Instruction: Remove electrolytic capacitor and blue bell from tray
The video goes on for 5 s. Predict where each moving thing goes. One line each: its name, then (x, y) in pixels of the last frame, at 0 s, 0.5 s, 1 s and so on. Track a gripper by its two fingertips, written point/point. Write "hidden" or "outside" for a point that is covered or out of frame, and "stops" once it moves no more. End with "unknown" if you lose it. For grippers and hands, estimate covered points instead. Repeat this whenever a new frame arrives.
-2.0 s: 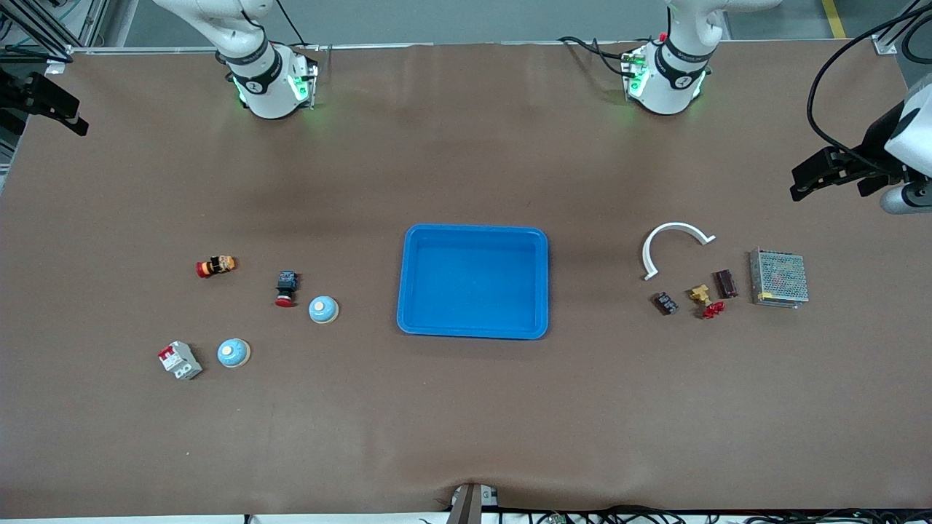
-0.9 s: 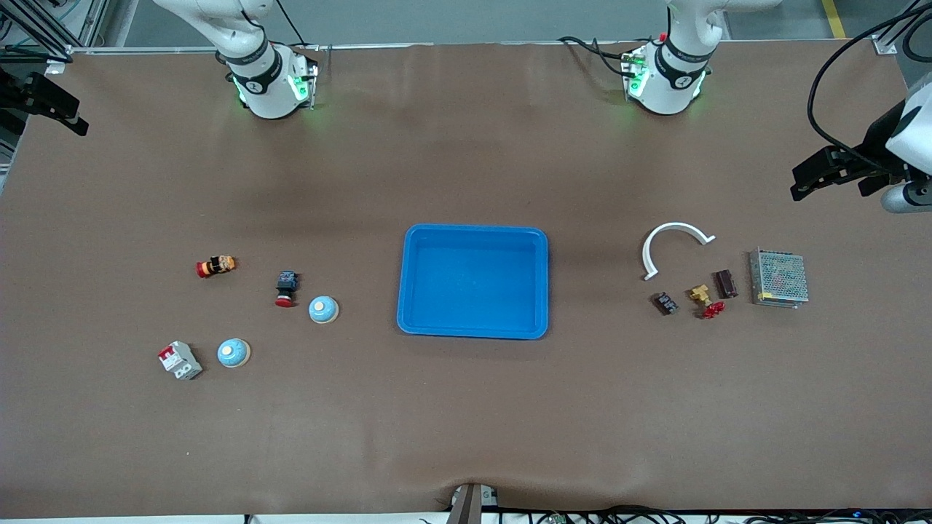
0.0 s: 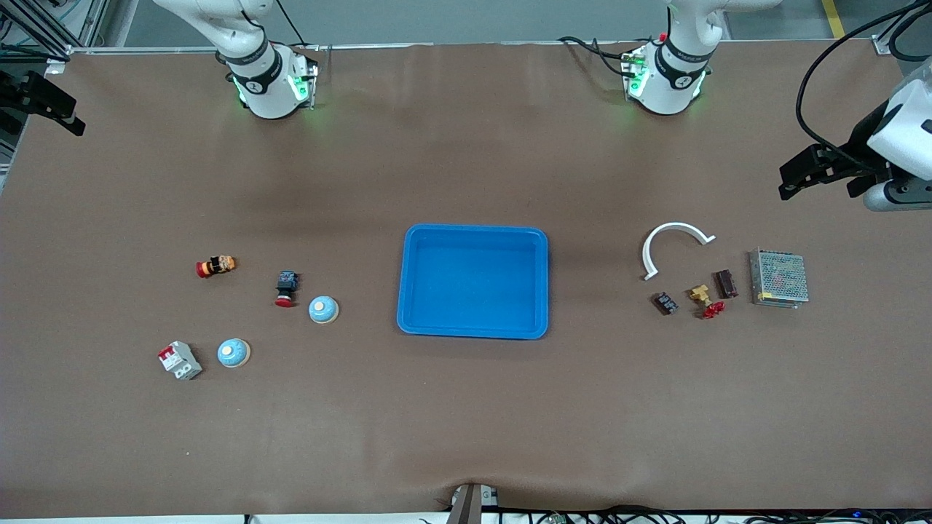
robot's left gripper: (784, 195)/(846, 192) (785, 195)/(848, 192) (786, 195)/(848, 192) (787, 195)/(850, 192) (787, 196)/(849, 192) (788, 197)/(850, 194) (787, 198)/(849, 195) (786, 198)/(849, 195) (783, 198)/(846, 195) (782, 200)/(844, 197) (760, 196)/(823, 197)
robot's right gripper: (22, 130)/(82, 131) (19, 131)/(76, 133) (27, 144)/(85, 144) (17, 160)/(79, 159) (17, 172)/(81, 169) (8, 183)/(72, 182) (14, 186)/(77, 184) (15, 186)/(79, 184) (17, 186)/(80, 184) (19, 187)/(83, 184) (25, 188)/(89, 184)

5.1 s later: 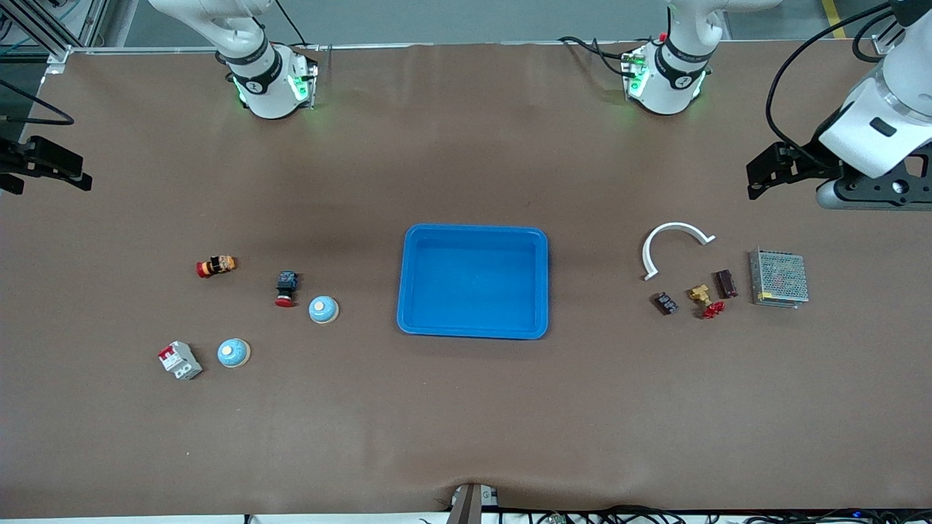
robot's right gripper: (25, 188)/(89, 185) (41, 212)/(102, 210) (48, 220)/(108, 219) (48, 221)/(107, 221) (52, 222)/(110, 222) (51, 217)/(110, 217) (45, 215)/(103, 216) (43, 215)/(102, 216) (29, 209)/(90, 211) (31, 209)/(91, 211) (36, 214)/(95, 216)

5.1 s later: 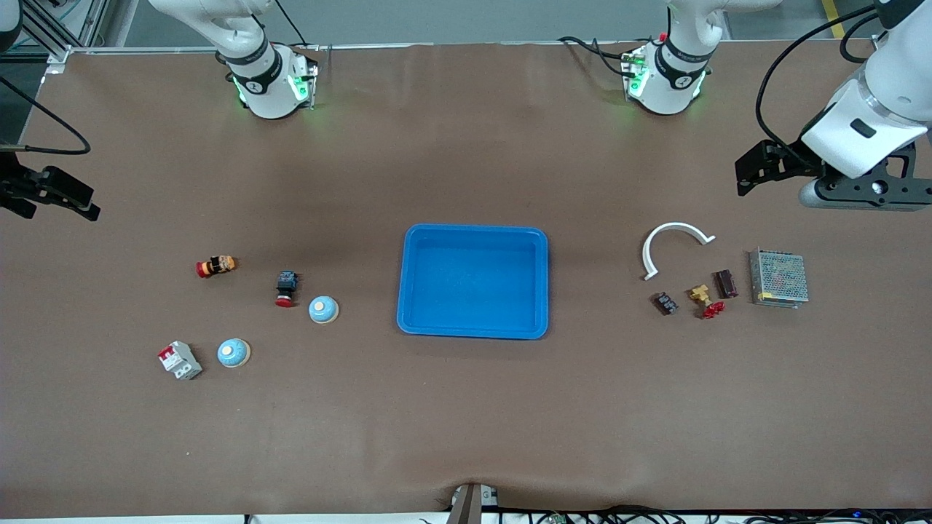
robot's left gripper: (742, 191)/(804, 193) (742, 191)/(804, 193) (745, 189)/(808, 192) (730, 187)/(793, 192) (736, 193)/(798, 196) (745, 191)/(805, 193) (752, 188)/(812, 188) (756, 191)/(817, 191) (767, 189)/(829, 188) (775, 189)/(838, 188) (780, 189)/(843, 187)

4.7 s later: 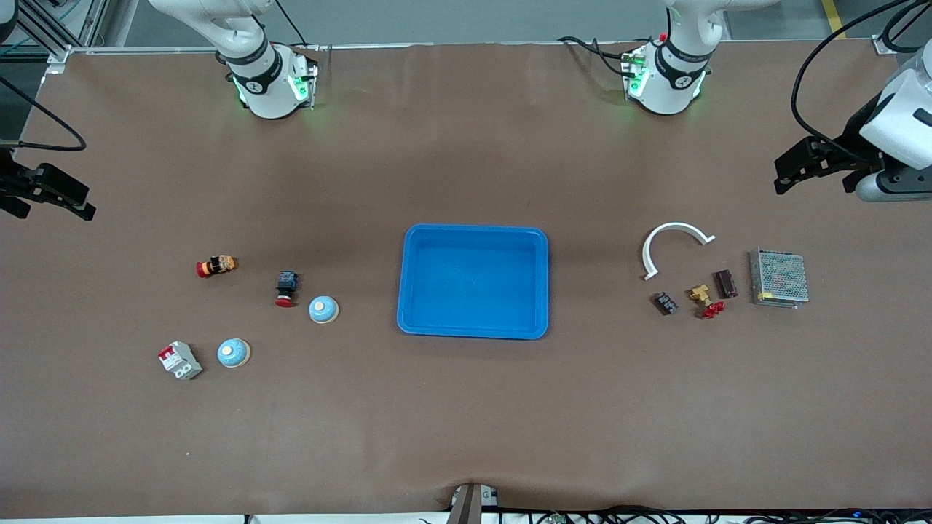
robot's left gripper: (779, 189)/(842, 187) (780, 188)/(843, 187) (780, 188)/(843, 187) (781, 176)/(845, 175) (775, 156)/(839, 154) (772, 151)/(834, 148) (775, 154)/(837, 151) (783, 189)/(845, 186) (788, 212)/(850, 209) (783, 210)/(845, 207) (789, 202)/(851, 197)

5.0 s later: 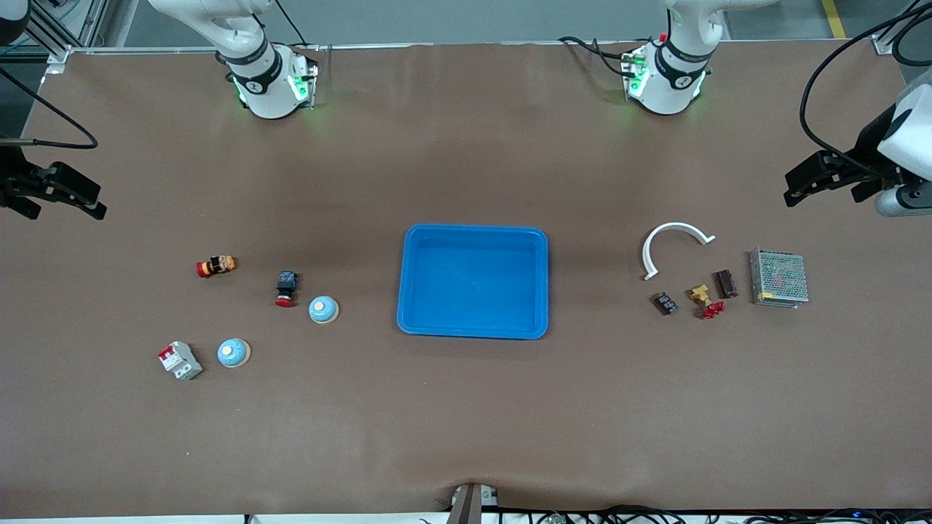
robot's left gripper: (789, 202)/(851, 197) (792, 200)/(856, 195) (794, 199)/(858, 194) (793, 190)/(857, 185) (788, 188)/(852, 184) stops

